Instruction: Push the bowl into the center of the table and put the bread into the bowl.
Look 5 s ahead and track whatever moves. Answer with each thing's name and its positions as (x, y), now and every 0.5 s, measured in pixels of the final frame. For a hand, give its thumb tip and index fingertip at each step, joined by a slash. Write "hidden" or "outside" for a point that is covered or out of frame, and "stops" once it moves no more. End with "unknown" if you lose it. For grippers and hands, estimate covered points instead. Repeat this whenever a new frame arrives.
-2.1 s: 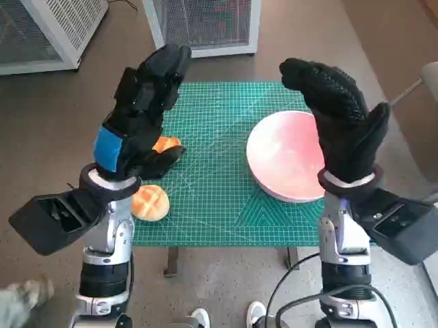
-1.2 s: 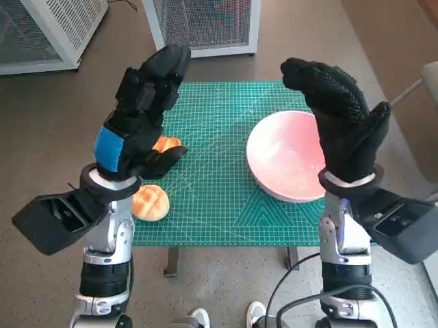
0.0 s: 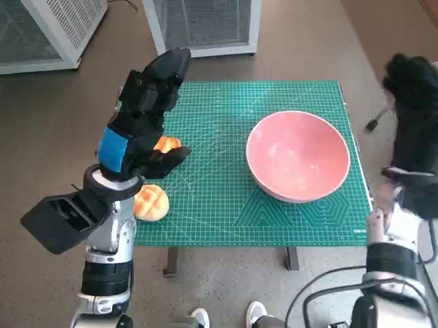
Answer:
pink bowl: (298, 156) (298, 156) (298, 156) (288, 157) (262, 160) (243, 162) (237, 162) stops
left robot hand: (190, 149)/(188, 51) (191, 148)/(187, 53) (190, 148)/(187, 54) (187, 149)/(184, 54) (178, 154)/(173, 60) (169, 159)/(161, 66) (163, 158)/(152, 67) (158, 153)/(146, 66) (152, 146)/(146, 65) (152, 146)/(153, 71) (153, 154)/(162, 89)
right robot hand: (437, 98)/(396, 59) (437, 126)/(405, 101) (415, 134)/(380, 117) (384, 133)/(350, 126) (353, 122)/(320, 117) (331, 113)/(299, 109) (330, 104)/(298, 100) (353, 82)/(313, 71) (389, 77)/(318, 44) (402, 103)/(299, 57) (403, 107)/(296, 62)

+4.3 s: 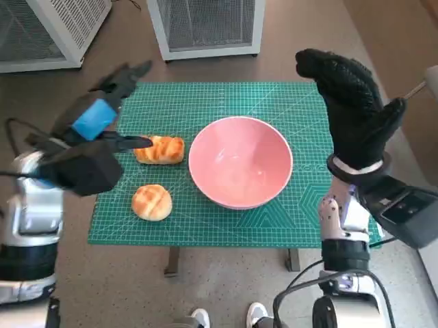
oblong ridged bread: (156, 150) (156, 150) (156, 150) (156, 150) hidden hidden (157, 148) (158, 139) (158, 106) (175, 94) (193, 113)
left robot hand: (151, 143)/(150, 64) (153, 151)/(158, 82) (154, 159)/(167, 100) (151, 169)/(165, 118) (146, 174)/(159, 128) (146, 169)/(160, 128) (147, 163)/(163, 132) (147, 153)/(163, 123) (147, 123)/(161, 89) (161, 111)/(177, 74) (176, 126)/(197, 91)
right robot hand: (402, 101)/(300, 55) (403, 105)/(297, 60) (404, 109)/(294, 65) (404, 110)/(292, 67) (402, 109)/(292, 67) (401, 109)/(291, 67) (402, 109)/(292, 67) (404, 108)/(293, 66) (406, 108)/(294, 66) (405, 110)/(294, 68) (406, 112)/(295, 71)

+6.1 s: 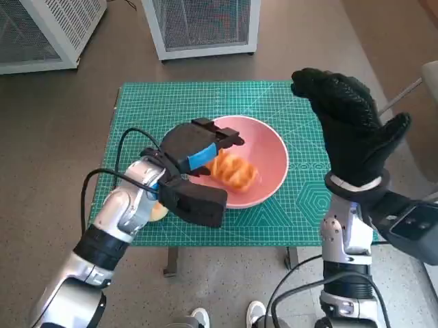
round bread bun: (149, 203) (149, 203) (149, 203) (149, 203) (149, 203) (149, 203) (149, 203) (149, 203) (149, 202) (145, 192) (148, 167)
left robot hand: (209, 172)/(243, 142) (203, 174)/(233, 120) (179, 178)/(201, 105) (146, 202)/(169, 129) (135, 213)/(159, 146) (140, 216)/(165, 158) (144, 218)/(171, 171) (146, 217)/(166, 182) (144, 214)/(164, 187) (139, 204)/(160, 175) (140, 182)/(163, 149)

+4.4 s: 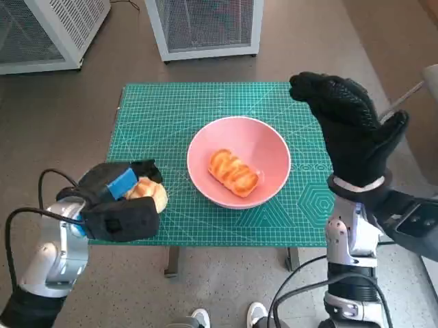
round bread bun: (146, 196) (143, 174) (168, 141) (221, 134) (234, 145) (235, 154) (246, 150) (248, 153) stops
left robot hand: (140, 208)/(160, 180) (136, 189)/(157, 155) (159, 158)/(184, 122) (209, 146)/(238, 115) (224, 157)/(252, 130) (224, 165)/(250, 135) (228, 160)/(252, 111) (227, 152)/(243, 86) (220, 141)/(228, 59) (199, 128)/(196, 30) (193, 128)/(186, 24)
right robot hand: (404, 113)/(294, 80) (402, 113)/(292, 81) (400, 115)/(292, 82) (401, 119)/(293, 85) (405, 123)/(297, 87) (409, 125)/(300, 86) (409, 123)/(300, 84) (408, 119)/(302, 78) (409, 112)/(303, 69) (414, 95)/(301, 52) (411, 90)/(297, 47)

